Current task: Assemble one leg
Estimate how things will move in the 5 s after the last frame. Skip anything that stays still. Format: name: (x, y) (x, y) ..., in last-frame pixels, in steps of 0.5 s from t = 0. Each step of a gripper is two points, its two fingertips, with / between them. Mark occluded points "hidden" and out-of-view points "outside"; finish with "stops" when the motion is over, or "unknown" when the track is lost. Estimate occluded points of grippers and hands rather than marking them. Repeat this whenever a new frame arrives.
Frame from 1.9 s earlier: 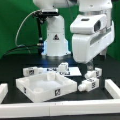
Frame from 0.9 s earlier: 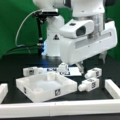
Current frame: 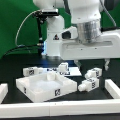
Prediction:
white table leg with markers: (89, 85) (89, 85) (91, 85) (92, 82) (93, 68) (89, 63) (83, 61) (79, 67) (78, 72) (77, 73) (77, 73)
gripper: (84, 71)/(103, 70) (84, 77)/(100, 80) (85, 81)/(98, 84) (89, 79)/(96, 80) (91, 62)/(99, 63) (84, 59)/(91, 59) (80, 58)/(87, 58) (74, 66)/(80, 66) (75, 68)/(83, 68) (64, 59)/(79, 58) (61, 55)/(76, 54)

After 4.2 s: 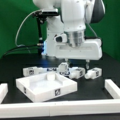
gripper: (71, 67)/(85, 68) (61, 54)/(76, 53) (57, 57)/(72, 56) (44, 56)/(60, 53) (36, 62)/(51, 56) (33, 63)/(46, 58) (25, 71)/(40, 65) (18, 77)/(35, 71) (18, 86)/(35, 80) (14, 95)/(31, 89) (21, 93)/(24, 91)

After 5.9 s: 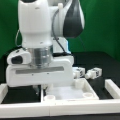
white square tabletop: (68, 92) (79, 92) (88, 92) stops
gripper: (41, 96)/(42, 96) (61, 95)/(63, 95) (59, 95)/(65, 95) (54, 82)/(73, 82) (58, 72)/(77, 72) (41, 65)/(58, 64) (40, 65)/(58, 64) (29, 64)/(45, 64) (21, 66)/(37, 63) (16, 64)/(32, 62) (17, 65)/(25, 69)

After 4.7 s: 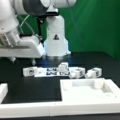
white table leg with markers: (32, 71) (32, 71) (32, 71) (32, 71) (32, 71) (32, 71) (32, 70) (37, 63) (49, 56) (58, 53) (74, 55)
gripper: (17, 64)/(31, 64) (18, 65)/(25, 70) (23, 60)/(29, 65) (23, 59)/(28, 64) (22, 66)/(28, 72) (25, 67)/(30, 73) (26, 69)/(29, 71) (34, 55)/(38, 57) (40, 56)/(44, 57) (53, 47)/(59, 47) (71, 50)/(78, 49)

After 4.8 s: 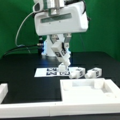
white table leg with markers: (61, 53) (93, 59) (95, 62) (103, 65) (109, 70) (108, 72) (110, 77) (111, 81) (111, 83) (110, 85) (109, 85)
gripper: (58, 49)/(64, 49) (89, 53)/(98, 52) (90, 56)/(100, 55) (98, 59)/(109, 59) (104, 64)/(115, 64) (103, 65)/(114, 65) (106, 69)/(117, 70) (106, 73)/(116, 74) (106, 77)/(117, 78) (103, 77)/outside (93, 65)/(117, 65)

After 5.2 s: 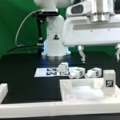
gripper: (88, 62)/(113, 61) (106, 65)/outside (99, 68)/outside (96, 77)/outside (103, 79)/(119, 78) (105, 79)/(115, 79) (102, 78)/(109, 81) (99, 77)/(111, 82) (95, 78)/(118, 80) (100, 78)/outside (104, 78)/(118, 77)

